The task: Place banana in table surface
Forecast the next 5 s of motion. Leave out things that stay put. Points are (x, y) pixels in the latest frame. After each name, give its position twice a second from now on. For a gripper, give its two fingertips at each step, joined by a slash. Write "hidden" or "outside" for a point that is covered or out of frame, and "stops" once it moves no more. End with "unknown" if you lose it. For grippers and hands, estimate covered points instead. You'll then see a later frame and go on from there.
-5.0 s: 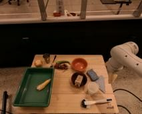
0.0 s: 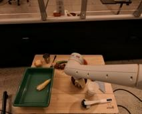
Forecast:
robot gripper: (83, 88)/(80, 84) (81, 87)/(77, 83) (79, 85)/(76, 82) (75, 85)/(72, 81) (71, 84)/(68, 80) (67, 83)/(64, 80) (64, 83)/(62, 79) (62, 82)/(59, 79) (59, 81)/(56, 78) (56, 81)/(53, 78) (53, 80)/(51, 77)

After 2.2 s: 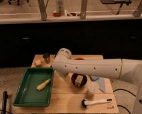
robot gripper: (69, 83)/(66, 80) (66, 83)/(63, 79) (63, 82)/(61, 79) (60, 82)/(58, 78) (58, 81)/(55, 78) (55, 81)/(52, 77) (53, 81)/(50, 78) (50, 83)/(46, 79) (47, 85)/(43, 80) (47, 88)/(42, 82) (47, 90)/(41, 83)

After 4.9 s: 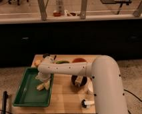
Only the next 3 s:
pale yellow banana: (43, 85) (43, 85) (43, 83) (43, 82) (42, 80) (42, 78) (41, 77)
robot gripper: (47, 90)/(41, 83) (45, 88)/(41, 84) (43, 87)/(39, 83) (42, 86)/(38, 82) (41, 85)/(36, 81) (39, 84)/(35, 80) (38, 83)/(34, 79)

